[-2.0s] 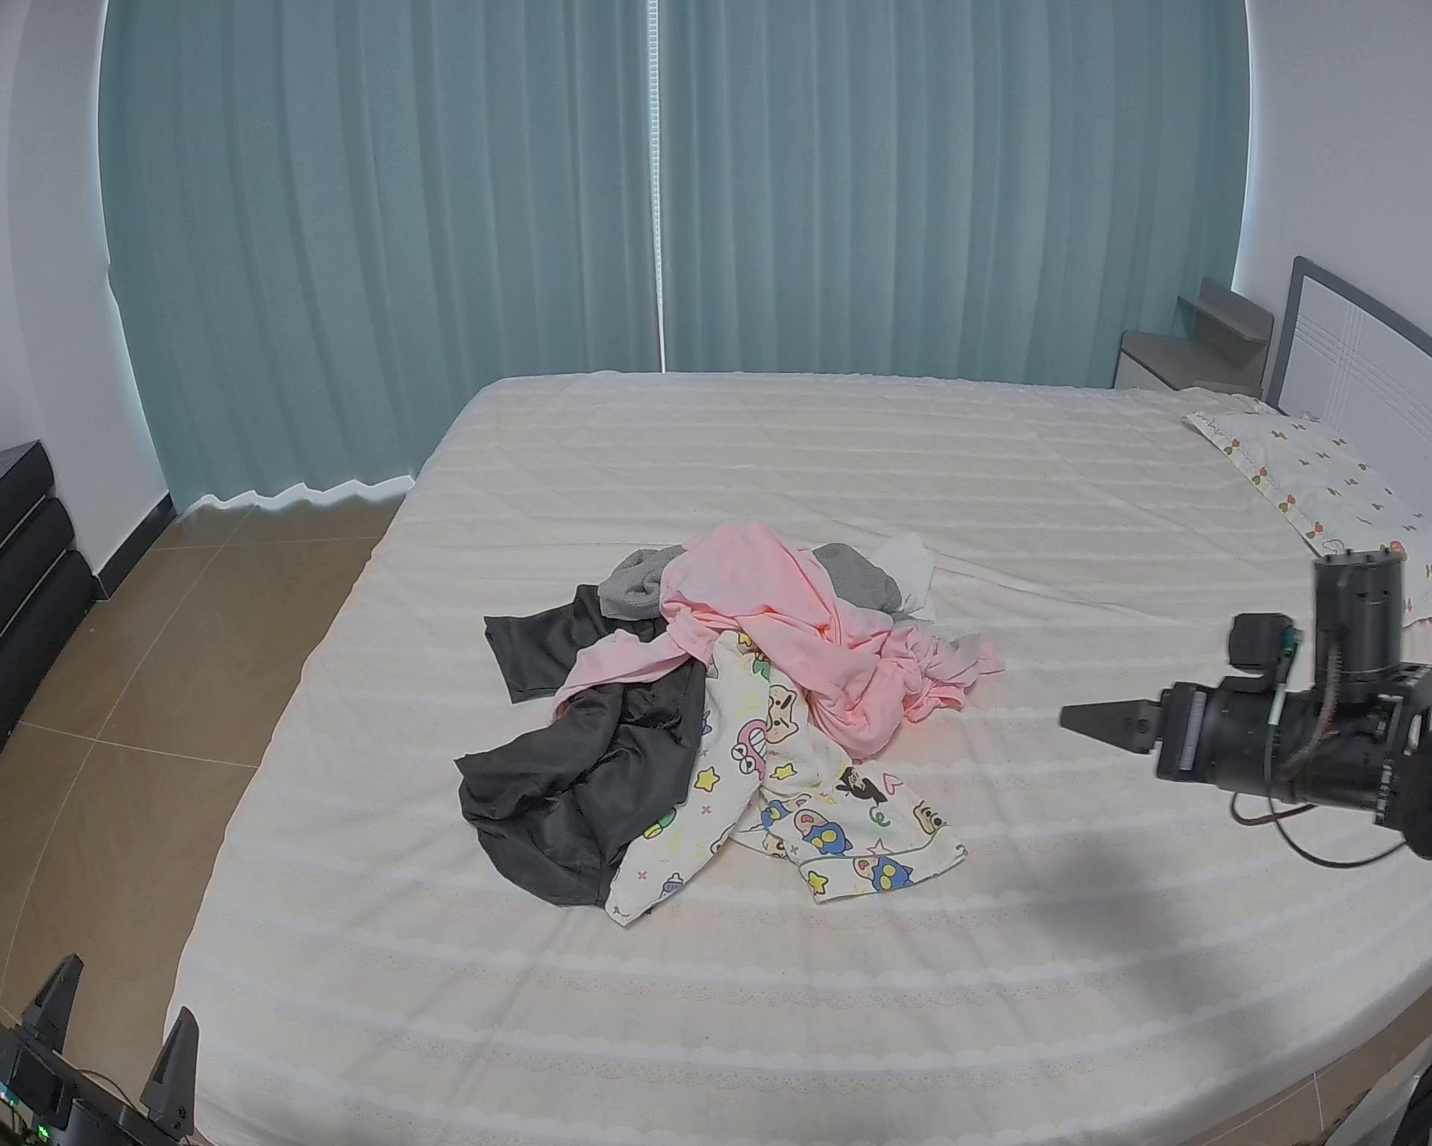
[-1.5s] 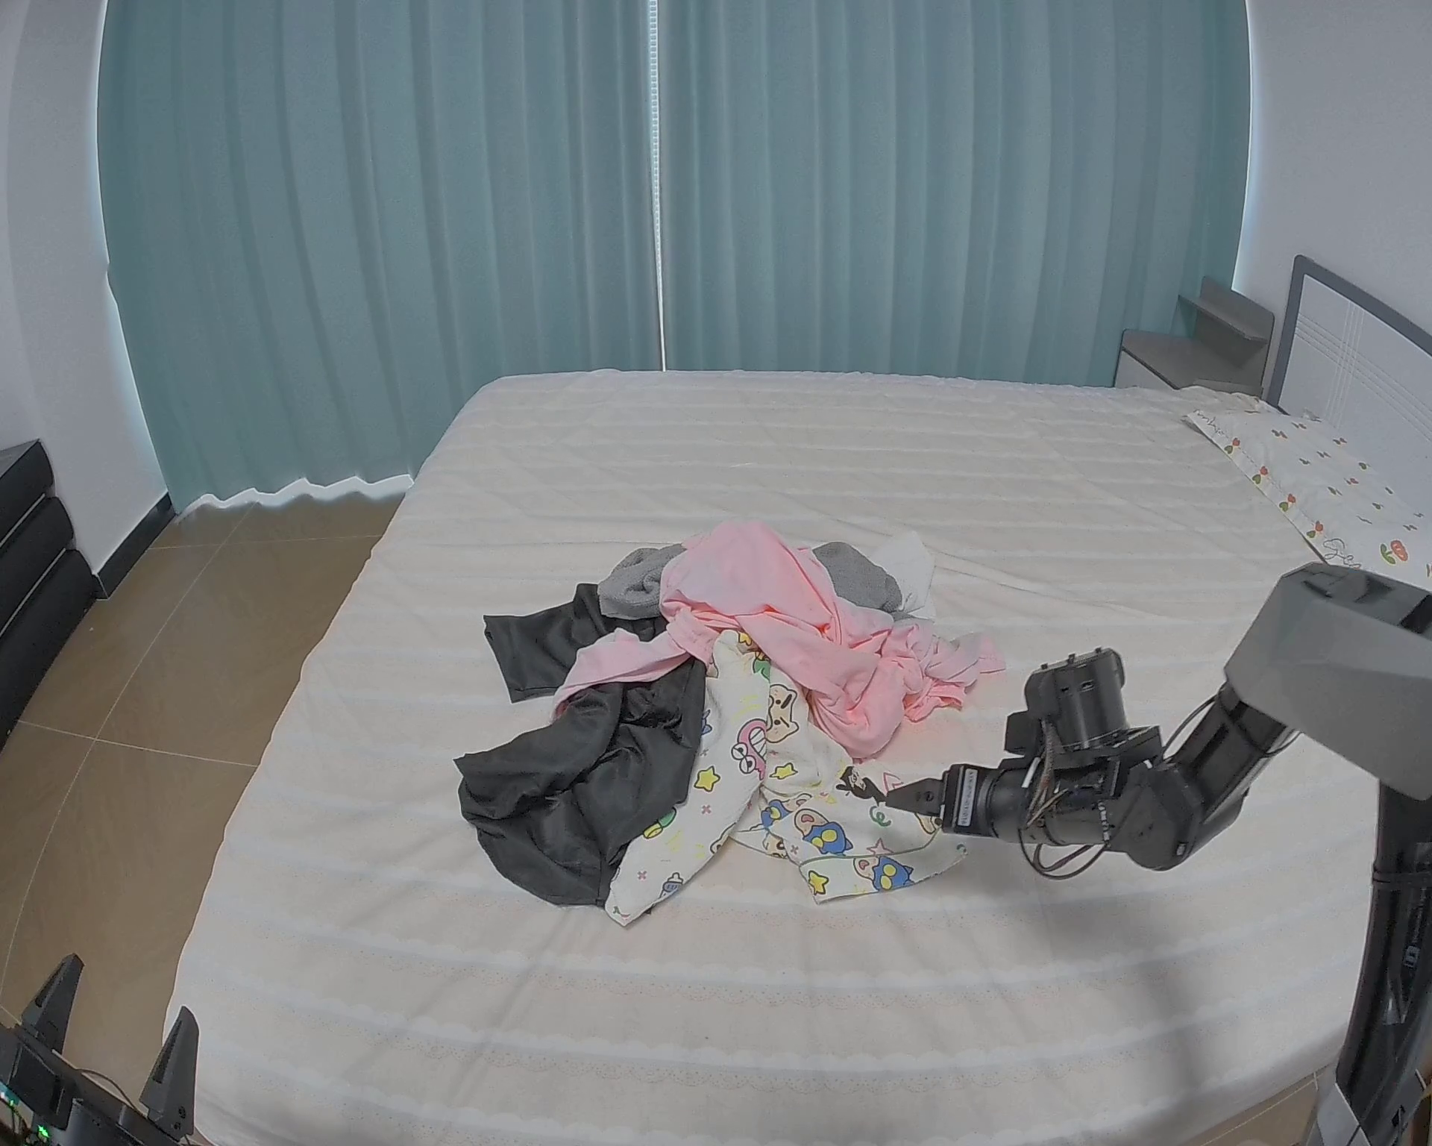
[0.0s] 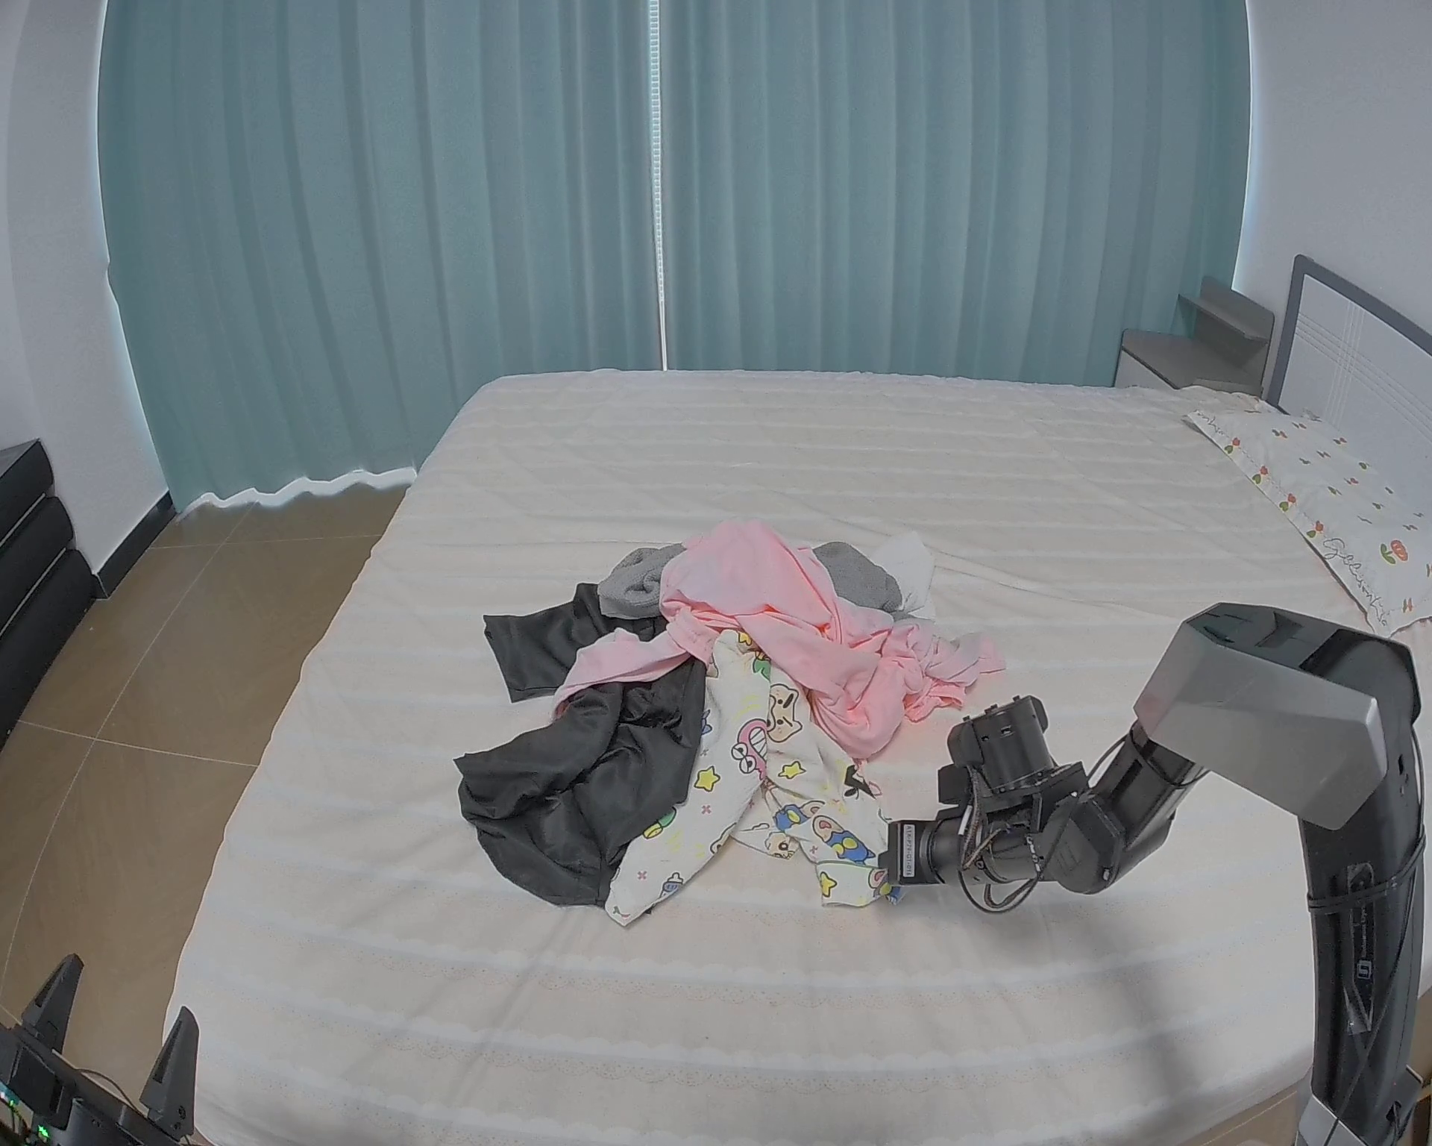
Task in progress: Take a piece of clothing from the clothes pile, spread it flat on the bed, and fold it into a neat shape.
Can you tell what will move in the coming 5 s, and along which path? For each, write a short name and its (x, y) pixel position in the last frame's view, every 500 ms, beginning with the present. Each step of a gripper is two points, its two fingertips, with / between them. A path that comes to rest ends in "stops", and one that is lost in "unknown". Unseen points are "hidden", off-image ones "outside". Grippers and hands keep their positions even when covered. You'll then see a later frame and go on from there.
white cartoon-print shirt: (765, 786) (784, 773) (824, 738) (870, 699) (904, 666) (893, 660) (895, 656) (906, 653) (917, 650) (907, 648) (882, 645)
robot's left gripper: (81, 960)/(186, 1012) (79, 958)/(186, 1011) (25, 812)/(100, 932) (330, 853)/(405, 976) (590, 819)/(727, 891) (683, 847)/(826, 893) (691, 762)/(839, 770) (655, 781)/(791, 782) (657, 834)/(775, 840) (645, 881)/(650, 881) (490, 607)/(496, 606)
robot's right gripper: (885, 859)/(890, 859) (943, 799)/(948, 798) (1003, 597)/(1006, 597) (1030, 323)/(1033, 326) (986, 305)/(990, 309) (962, 303)/(966, 308) (965, 306)/(969, 311) (1001, 254)/(1004, 259) (1022, 236)/(1025, 241) (1082, 323)/(1086, 327) (1179, 348)/(1182, 352)

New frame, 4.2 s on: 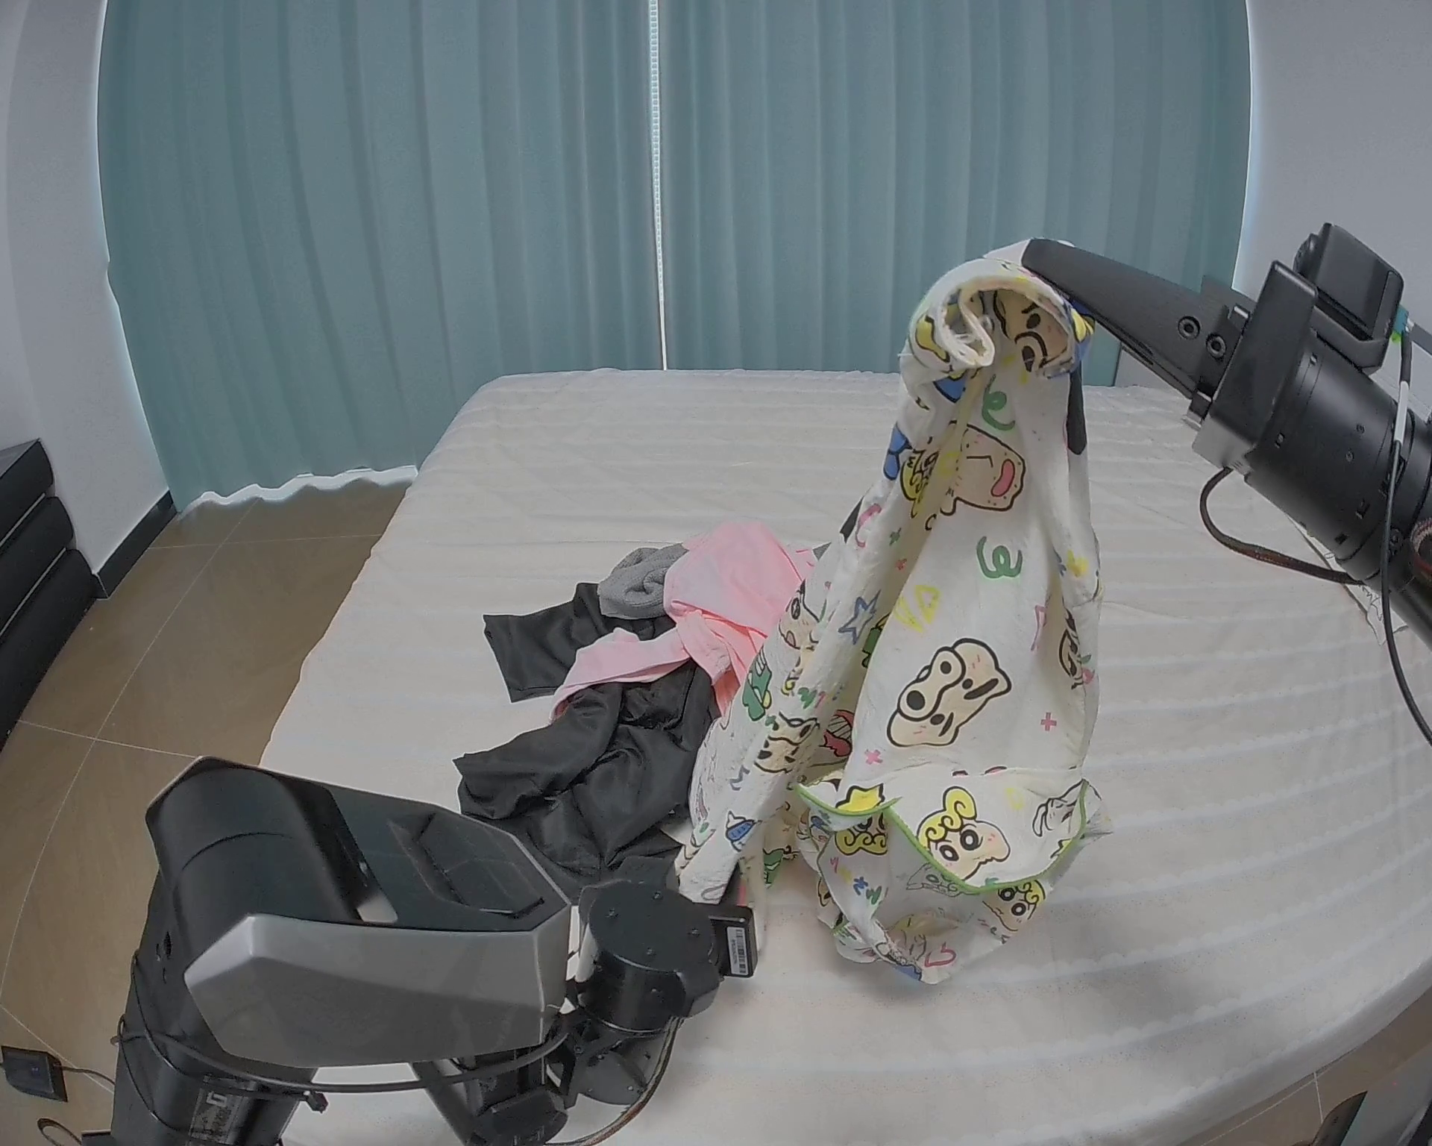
white cartoon-print shirt: (922, 649) (897, 647) (872, 642) (848, 628) (823, 613) (827, 623) (831, 632) (840, 639) (852, 644) (869, 636) (878, 641)
robot's left gripper: (675, 868)/(710, 871) (590, 807)/(596, 806) (461, 485)/(468, 483) (347, 302)/(353, 299) (363, 451)/(368, 447) (353, 465)/(358, 462) (360, 472)/(365, 468) (372, 474)/(377, 470) (384, 466)/(390, 463) (400, 470)/(406, 466) (422, 477)/(428, 474)
robot's right gripper: (1040, 256)/(1043, 261) (1124, 358)/(1127, 361) (1208, 293)/(1211, 297) (1277, 235)/(1279, 240) (1259, 353)/(1261, 357) (1290, 337)/(1292, 342) (1305, 332)/(1307, 336) (1320, 328)/(1322, 332) (1331, 319)/(1332, 323) (1338, 308)/(1339, 313) (1336, 298)/(1338, 303)

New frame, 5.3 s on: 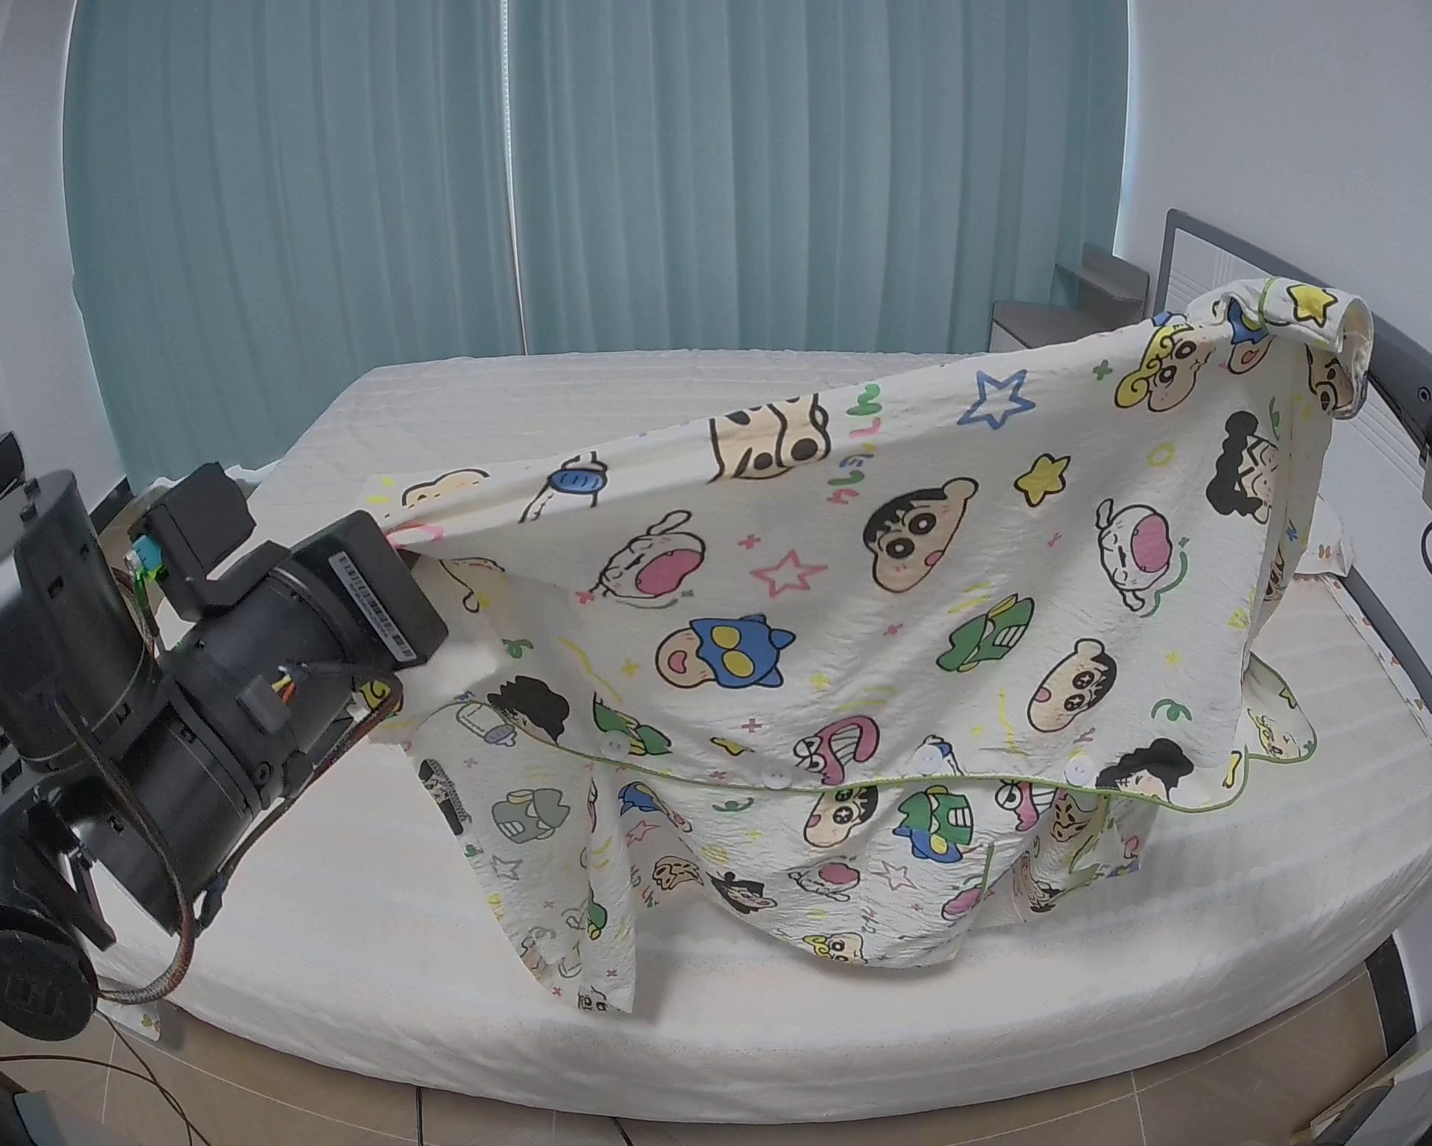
white cartoon-print shirt: (882, 647) (901, 666) (916, 704) (907, 788) (890, 760) (865, 802) (849, 831) (840, 851) (832, 866) stops
robot's left gripper: (433, 507)/(439, 504) (423, 554)/(429, 552) (357, 605)/(363, 603) (432, 656)/(438, 655) (557, 606)/(562, 605) (610, 616)/(615, 615) (625, 645)/(629, 644) (550, 724)/(634, 704) (487, 679)/(565, 640) (471, 639)/(545, 581) (454, 707)/(524, 638)
robot's right gripper: (1336, 320)/(1337, 324) (1374, 317)/(1375, 321) (1421, 350)/(1420, 353) (1310, 457)/(1312, 459) (1231, 463)/(1234, 466) (1142, 500)/(1145, 502) (1085, 564)/(1090, 566) (1060, 542)/(1109, 598) (1124, 610)/(1166, 670) (1113, 762)/(1165, 797) (1098, 820)/(1148, 836)

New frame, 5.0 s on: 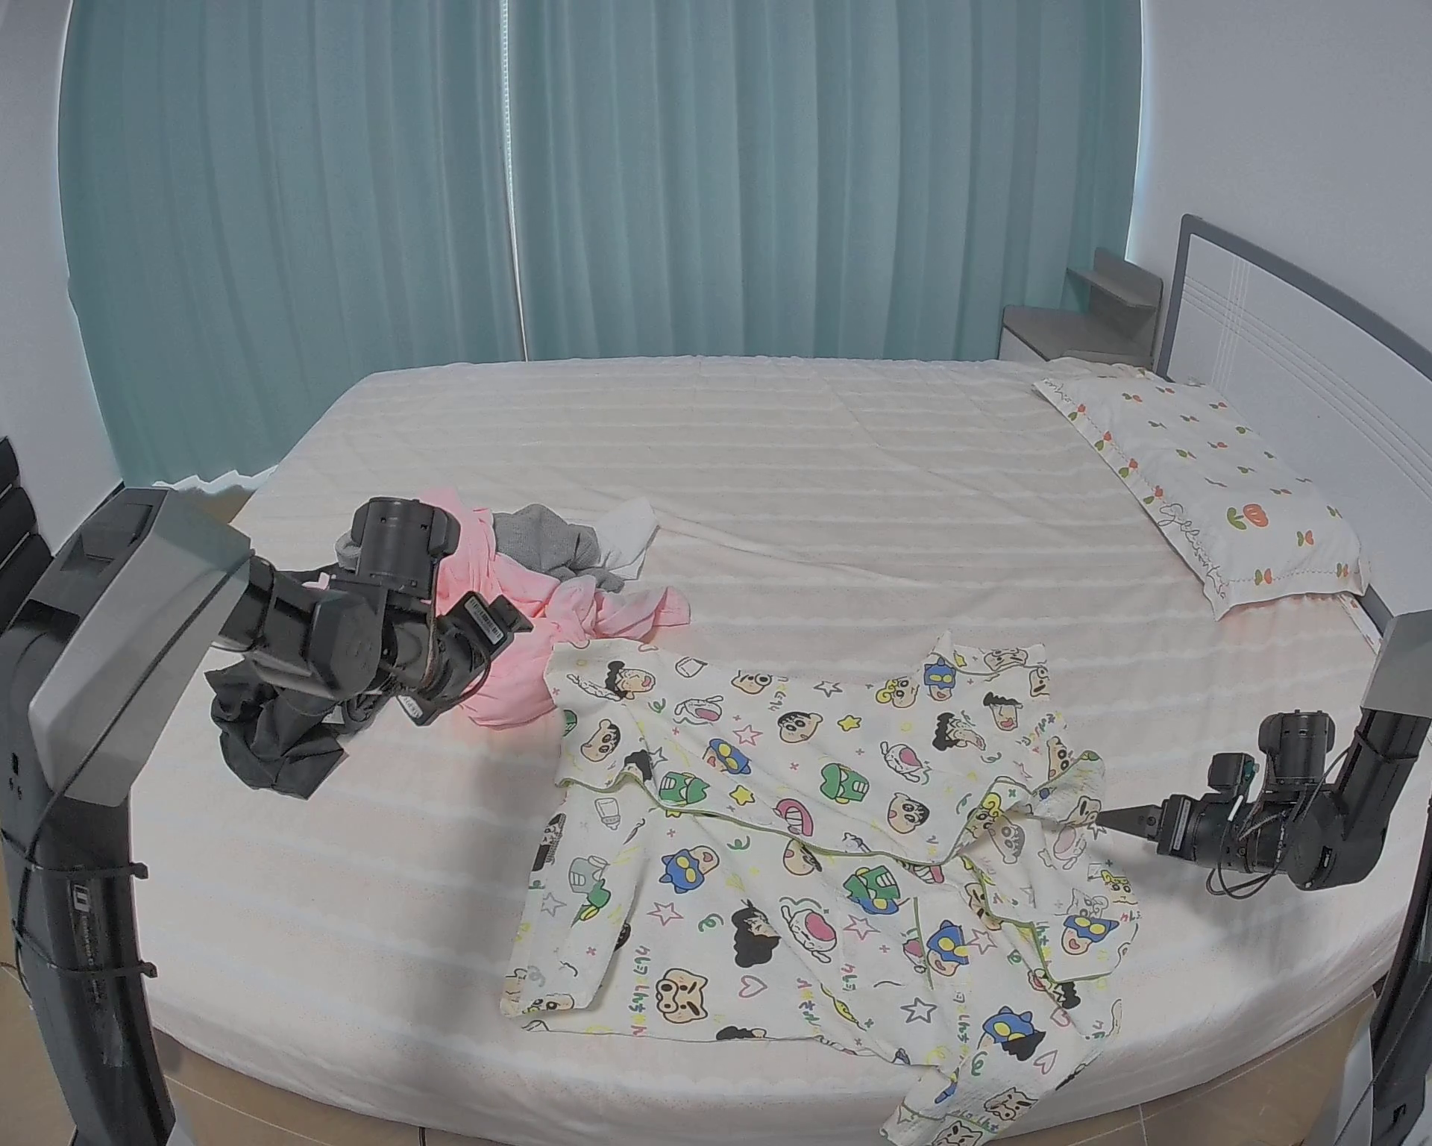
white cartoon-print shirt: (832, 866) (832, 866) (832, 866) (832, 866) (833, 866) (839, 865) (853, 861) (874, 859) stops
robot's left gripper: (454, 707)/(524, 638) (450, 767)/(500, 676) (464, 778)/(507, 685) (464, 797)/(508, 706) (467, 802)/(511, 712) (469, 808)/(513, 720) (475, 815)/(520, 728) (490, 831)/(539, 746) (578, 906)/(646, 833) (604, 946)/(687, 889) (630, 934)/(718, 881)
robot's right gripper: (1098, 820)/(1148, 836) (1077, 838)/(1116, 843) (1092, 842)/(1094, 842) (1091, 840)/(1131, 842) (1067, 848)/(1116, 849) (1108, 830)/(1112, 830) (1170, 789)/(1173, 790) (1196, 759)/(1200, 760) (1169, 758)/(1223, 775) stops

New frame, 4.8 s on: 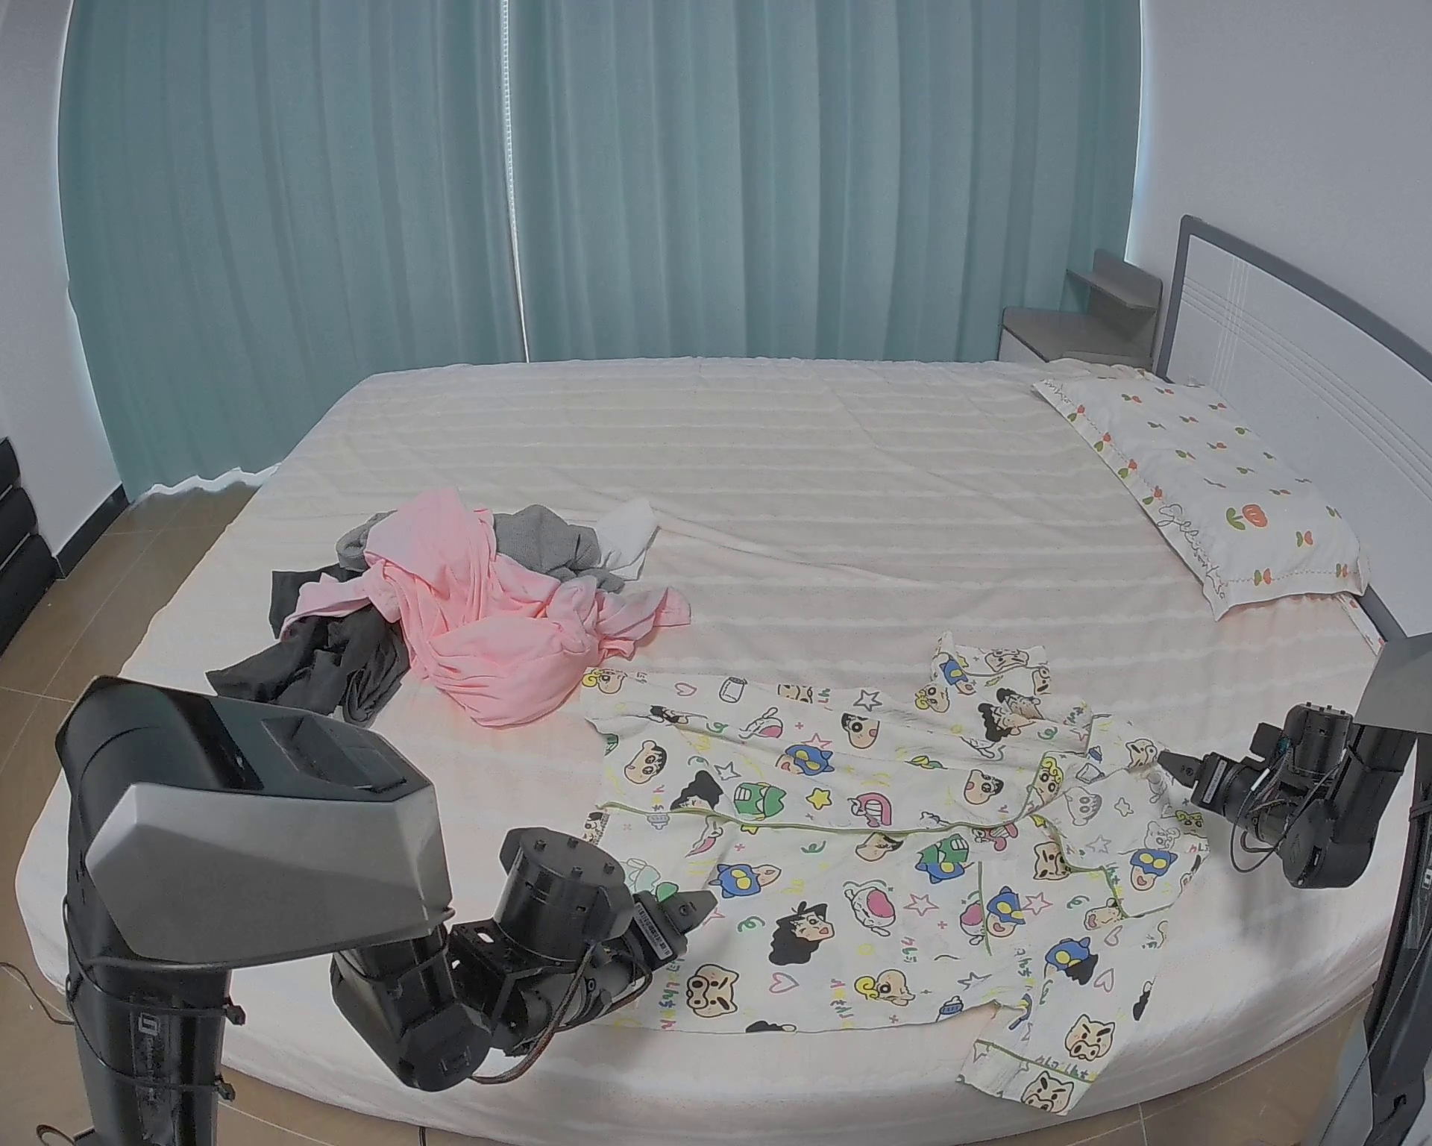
white cartoon-print shirt: (879, 859) (877, 858) (875, 857) (876, 857) (877, 857) (877, 855) (877, 845) (877, 834) stops
robot's left gripper: (616, 947)/(704, 894) (608, 890)/(691, 831) (576, 785)/(649, 718) (500, 751)/(570, 686) (511, 835)/(582, 779) (531, 884)/(602, 834) (541, 899)/(624, 884) (535, 900)/(617, 910) (548, 910)/(630, 921) (575, 937)/(581, 938) (541, 977)/(544, 977)
robot's right gripper: (1164, 757)/(1217, 778) (1162, 758)/(1215, 780) (1163, 758)/(1215, 780) (1163, 758)/(1216, 780) (1170, 737)/(1222, 760) (1150, 793)/(1201, 814) (1128, 848)/(1182, 862) (1122, 869)/(1177, 878) stops

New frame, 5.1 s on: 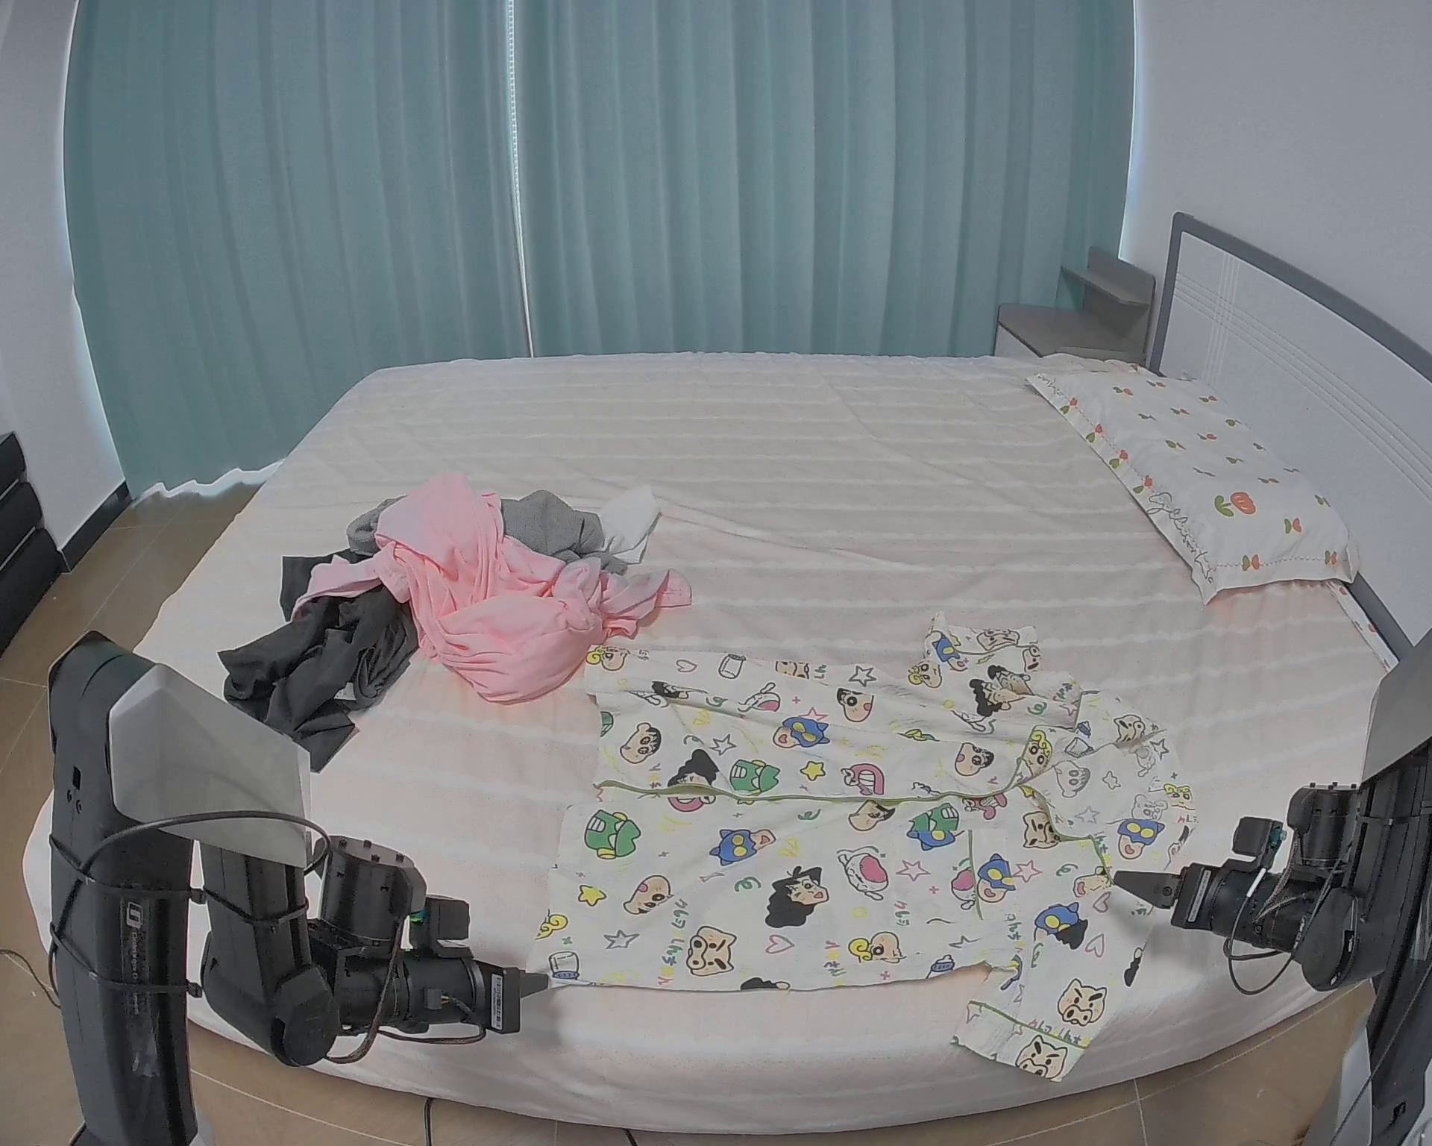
white cartoon-print shirt: (873, 828) (866, 833) (866, 833) (866, 833) (866, 833) (866, 833) (867, 834) (868, 837) (868, 845) (867, 855) (862, 868)
robot's left gripper: (537, 978)/(540, 978) (522, 1002)/(525, 1003) (523, 999)/(526, 1000) (529, 986)/(532, 987) (529, 994)/(532, 995) (530, 993)/(533, 994) (529, 995)/(533, 996) (531, 993)/(534, 994) (527, 1014)/(530, 1015) (519, 1031)/(522, 1032) (509, 1044)/(513, 1045)
robot's right gripper: (1119, 876)/(1176, 885) (1114, 914)/(1175, 908) (1094, 975)/(1160, 948) (1073, 1048)/(1139, 1015) (1057, 1055)/(1124, 1013) (1048, 1041)/(1116, 999) (1090, 1023)/(1094, 1021) (1118, 1039)/(1121, 1037) (1144, 1048)/(1147, 1046) (1158, 1070)/(1161, 1068) (1164, 1081)/(1167, 1078)

